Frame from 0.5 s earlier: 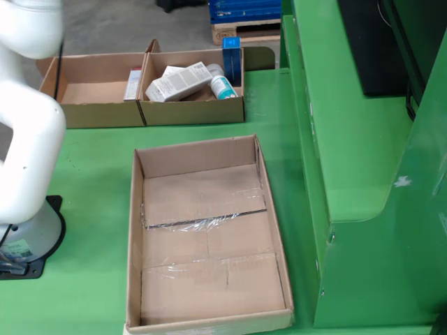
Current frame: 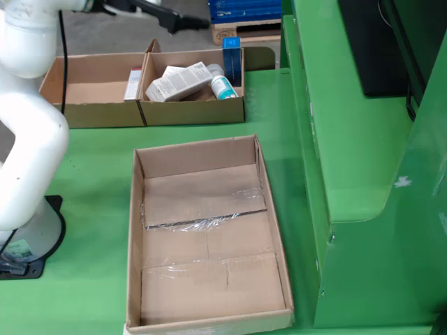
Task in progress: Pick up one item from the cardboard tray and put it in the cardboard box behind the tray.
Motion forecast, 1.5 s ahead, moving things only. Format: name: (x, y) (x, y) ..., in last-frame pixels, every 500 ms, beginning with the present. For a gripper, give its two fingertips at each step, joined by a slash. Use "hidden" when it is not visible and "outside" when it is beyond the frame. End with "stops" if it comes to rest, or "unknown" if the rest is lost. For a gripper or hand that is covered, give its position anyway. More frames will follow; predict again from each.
robot's right gripper: outside/(203, 19) (165, 36)/(208, 58) (141, 59)/(186, 75) (118, 73)/(163, 84)

